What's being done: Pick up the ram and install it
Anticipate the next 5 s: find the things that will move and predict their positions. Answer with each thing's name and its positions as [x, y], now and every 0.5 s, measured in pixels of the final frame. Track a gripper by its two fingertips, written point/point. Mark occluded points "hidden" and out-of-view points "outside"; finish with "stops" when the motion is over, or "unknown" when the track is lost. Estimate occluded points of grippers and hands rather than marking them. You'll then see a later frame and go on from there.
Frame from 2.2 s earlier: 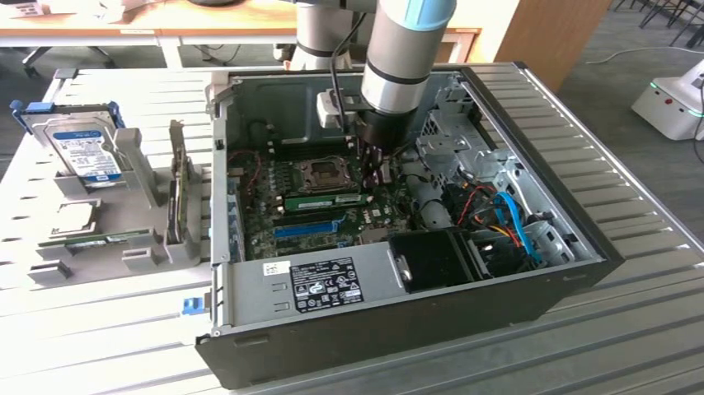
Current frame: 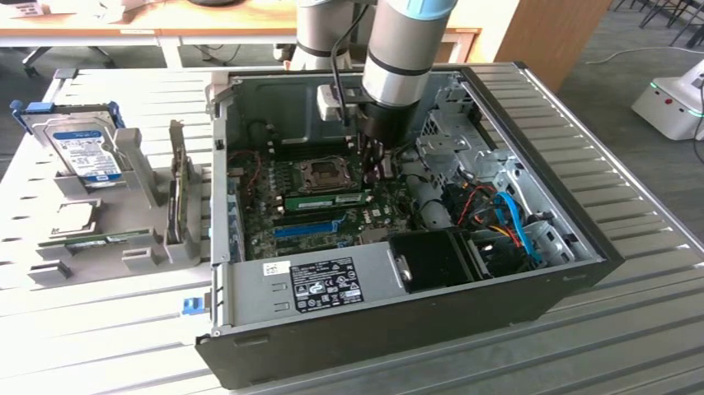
black robot gripper: [370, 189]/[368, 185] [370, 186]/[368, 183] [370, 184]/[368, 181] [370, 182]/[368, 179] [369, 181]/[368, 177] [369, 180]/[368, 177] [368, 180]/[367, 177] [363, 180]/[362, 177] [356, 181]/[355, 178] [347, 182]/[345, 178] [337, 182]/[336, 179]

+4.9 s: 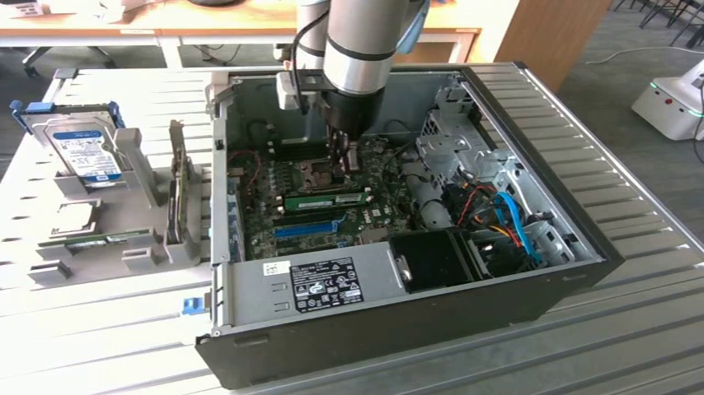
black robot gripper: [339, 182]/[338, 179] [329, 184]/[328, 180] [320, 185]/[319, 182] [313, 186]/[312, 182] [309, 186]/[308, 183] [308, 188]/[306, 184] [307, 190]/[306, 186] [306, 192]/[305, 188] stops

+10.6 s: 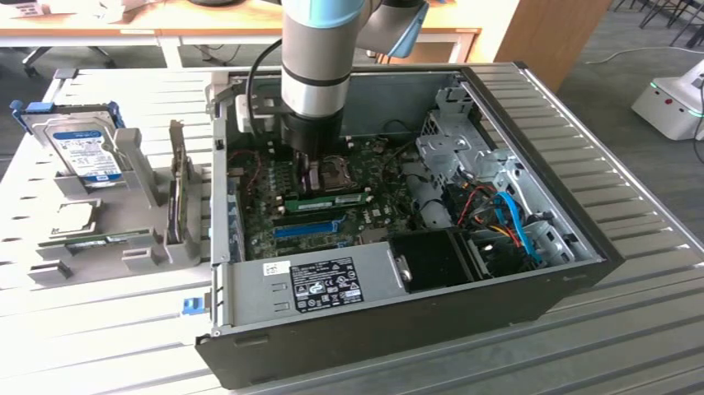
black robot gripper: [306, 200]/[305, 196] [306, 200]/[305, 196] [306, 200]/[305, 196] [306, 199]/[305, 195] [306, 197]/[305, 194] [306, 195]/[305, 192] [306, 190]/[305, 187] [306, 184]/[305, 181] [306, 179]/[305, 176] [306, 173]/[305, 169] [306, 167]/[305, 163]

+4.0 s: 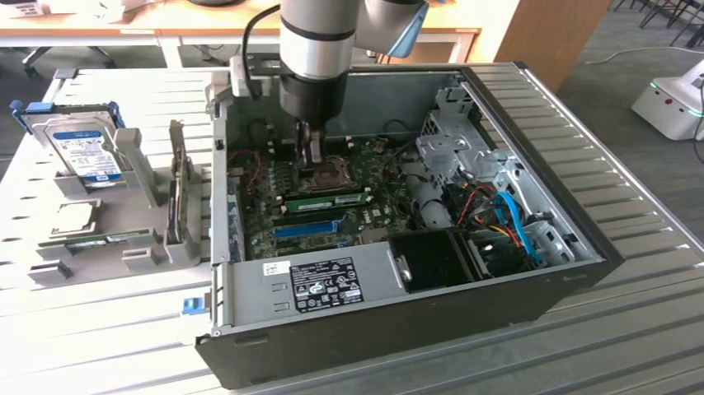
black robot gripper: [306, 179]/[305, 176] [306, 173]/[305, 169] [306, 167]/[305, 163] [306, 161]/[305, 158] [306, 157]/[305, 154] [306, 153]/[305, 150] [306, 149]/[305, 145] [306, 147]/[305, 144] [310, 147]/[309, 144] [315, 147]/[313, 144] [320, 148]/[319, 145]

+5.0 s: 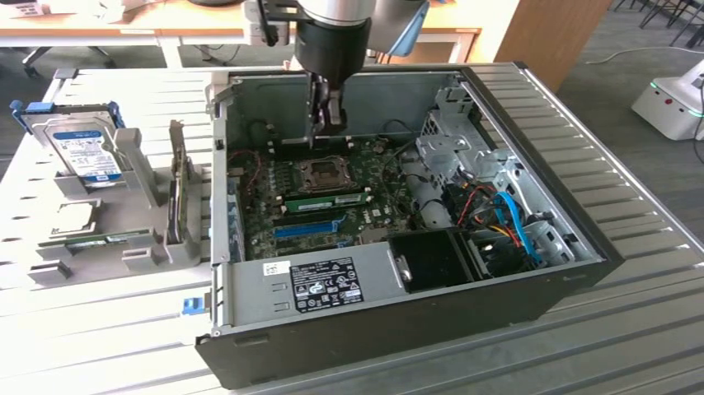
black robot gripper: [320, 148]/[319, 145] [326, 148]/[324, 145] [331, 148]/[330, 145] [337, 148]/[335, 145] [340, 149]/[339, 145] [342, 149]/[341, 146] [342, 149]/[341, 146] [342, 146]/[341, 143] stops

